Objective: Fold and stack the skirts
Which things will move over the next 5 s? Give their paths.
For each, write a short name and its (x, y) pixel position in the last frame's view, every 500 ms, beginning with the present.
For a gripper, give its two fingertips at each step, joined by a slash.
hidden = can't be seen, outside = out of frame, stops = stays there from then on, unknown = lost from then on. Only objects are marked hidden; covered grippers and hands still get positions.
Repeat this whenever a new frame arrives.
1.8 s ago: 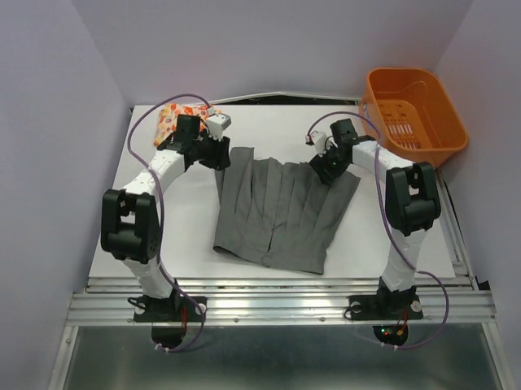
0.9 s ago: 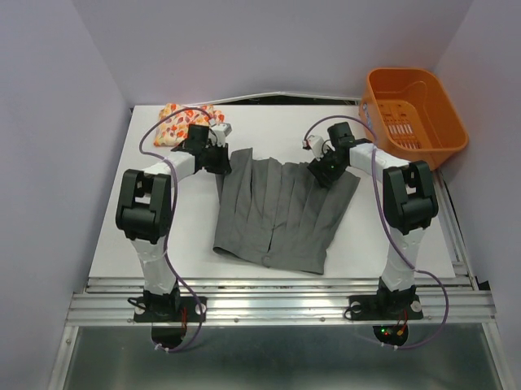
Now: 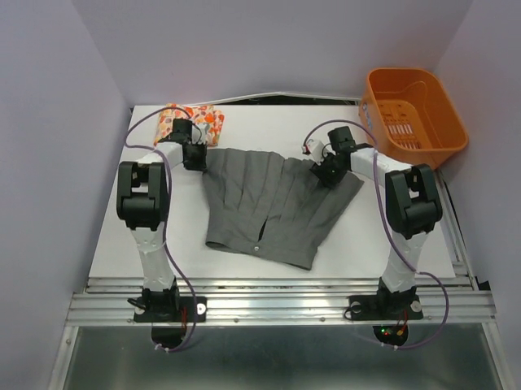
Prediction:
grey pleated skirt: (274, 203) (283, 205) (285, 206) (289, 206) (286, 201) (284, 198) (284, 198) (284, 198) (281, 199) (275, 199) (280, 197)
robot's left gripper: (207, 170)/(207, 170) (242, 133)/(259, 141) (209, 140)/(225, 150) (235, 203)/(237, 205) (231, 163)/(241, 170) (209, 187)/(216, 207) (212, 203)/(216, 223) (221, 214)/(217, 231) (223, 228)/(223, 229) (216, 225)/(216, 225) (213, 228)/(213, 228)
robot's right gripper: (329, 186)/(335, 178) (339, 224)/(343, 214) (322, 191)/(328, 182) (323, 206)/(326, 201) (315, 209)/(321, 202) (311, 241)/(314, 228) (317, 273)/(317, 255) (322, 271)/(323, 254) (322, 259)/(322, 259) (319, 244)/(319, 244) (329, 219)/(329, 219)

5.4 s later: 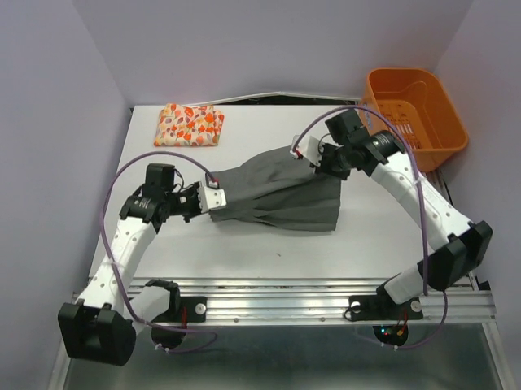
grey pleated skirt: (287, 193) (278, 184) (285, 182) (292, 180) (318, 187) (315, 186) (299, 182) (287, 176) (287, 176) (277, 180) (263, 185)
robot's left gripper: (212, 204)/(212, 204) (212, 172)/(212, 172) (207, 166)/(209, 168) (239, 200)/(244, 206) (253, 177)/(256, 181) (264, 208)/(265, 209) (281, 228)/(281, 228) (285, 223)/(286, 226) (254, 168)/(256, 169) (258, 183)/(258, 183) (253, 193)/(257, 196)
robot's right gripper: (333, 170)/(333, 170) (312, 135)/(312, 135) (302, 146)/(308, 124) (328, 106)/(348, 82) (334, 195)/(354, 180) (324, 198)/(334, 192) (298, 186)/(306, 176) (312, 154)/(325, 140) (313, 214)/(324, 206) (314, 203)/(323, 193) (314, 172)/(322, 159)

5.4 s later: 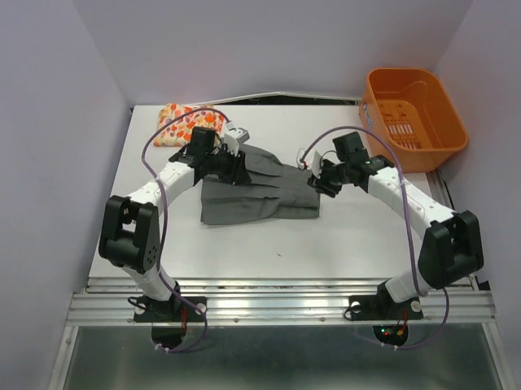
grey pleated skirt: (252, 188) (252, 188) (251, 188) (251, 188) (252, 189) (255, 188) (261, 186) (269, 188) stops
robot's left gripper: (248, 178)/(252, 181) (242, 183)/(247, 185) (238, 190)/(244, 191) (235, 192)/(241, 192) (236, 192)/(241, 193) (240, 202)/(243, 202) (240, 183)/(243, 183) (240, 158)/(247, 163) (258, 197)/(264, 217) (267, 236)/(266, 256) (276, 232)/(277, 239)
robot's right gripper: (316, 191)/(318, 181) (304, 207)/(305, 196) (304, 201)/(304, 201) (302, 195)/(302, 195) (301, 217)/(301, 211) (283, 195)/(285, 188) (285, 219)/(287, 216) (273, 200)/(279, 194) (281, 214)/(286, 211) (278, 225)/(281, 225) (278, 225)/(281, 225)

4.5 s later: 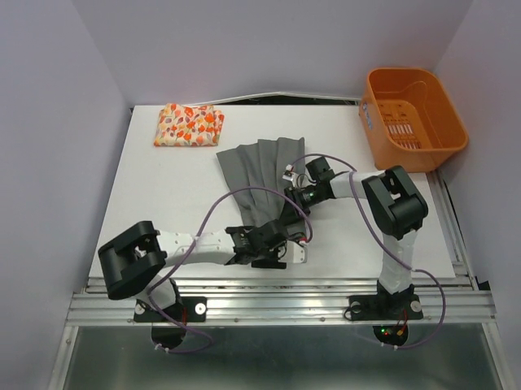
grey pleated skirt: (267, 188) (266, 188) (268, 190) (280, 206) (287, 217) (281, 220) (280, 219) (281, 214) (281, 210) (279, 215) (278, 221)
robot's left gripper: (267, 236)/(266, 256) (276, 232)/(277, 239) (275, 240)/(275, 240) (282, 258)/(282, 258) (287, 229)/(287, 229) (285, 200)/(285, 200) (278, 194)/(278, 194) (275, 192)/(275, 192) (268, 200)/(268, 200) (270, 210)/(270, 210) (264, 189)/(267, 202)
robot's right gripper: (278, 225)/(281, 225) (278, 225)/(281, 225) (273, 216)/(281, 214) (264, 170)/(273, 162) (268, 192)/(272, 188) (267, 211)/(268, 209) (267, 214)/(268, 212) (268, 206)/(270, 204) (264, 187)/(270, 182) (274, 186)/(275, 185) (272, 204)/(272, 204)

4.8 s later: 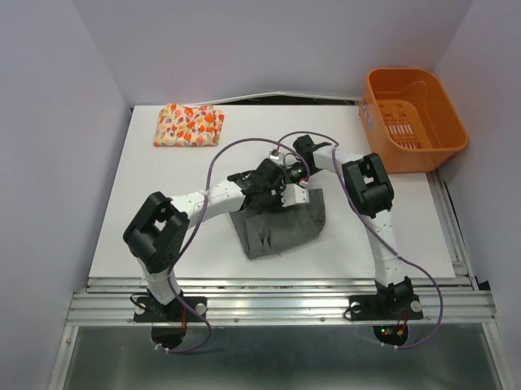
grey pleated skirt: (278, 222) (278, 221) (278, 221) (277, 222) (280, 211) (281, 206) (279, 205) (277, 203) (276, 197) (275, 190) (274, 188)
robot's left gripper: (270, 200)/(271, 206) (259, 165)/(266, 182) (258, 206)/(273, 220) (261, 204)/(265, 202) (240, 161)/(254, 162) (202, 188)/(220, 181) (170, 189)/(187, 175) (181, 205)/(197, 191) (218, 204)/(232, 194) (242, 202)/(253, 191) (246, 202)/(256, 191)
robot's right gripper: (271, 204)/(272, 204) (269, 186)/(275, 184) (286, 151)/(295, 145) (286, 211)/(290, 213) (285, 186)/(293, 187) (238, 200)/(255, 188) (241, 211)/(252, 201) (243, 199)/(243, 199) (245, 180)/(245, 180) (244, 172)/(244, 172) (241, 169)/(241, 169)

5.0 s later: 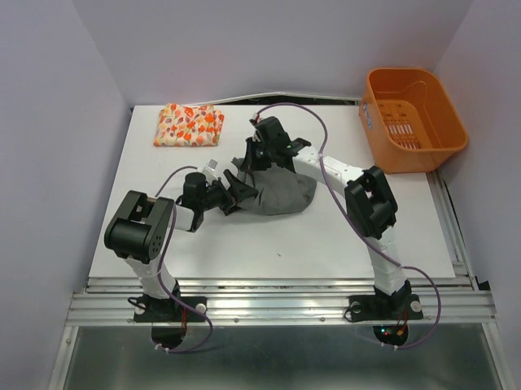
grey pleated skirt: (274, 188) (274, 188) (272, 187) (272, 182) (263, 172) (244, 142) (224, 119) (211, 114) (203, 117) (196, 119) (193, 119)
robot's left gripper: (246, 201)/(256, 190) (246, 197)/(254, 187) (247, 188)/(254, 177) (250, 178)/(253, 176) (242, 172)/(242, 172) (228, 117)/(229, 117) (207, 99)/(208, 100) (203, 93)/(204, 94) (182, 106)/(183, 106) (171, 119)/(174, 120) (147, 109)/(170, 113)
robot's right gripper: (241, 169)/(241, 169) (241, 169)/(241, 169) (240, 169)/(240, 169) (241, 166)/(241, 166) (243, 137)/(265, 139) (303, 114)/(326, 119) (298, 125)/(321, 128) (297, 129)/(320, 133) (297, 130)/(319, 133) (297, 135)/(319, 138) (296, 135)/(318, 138)

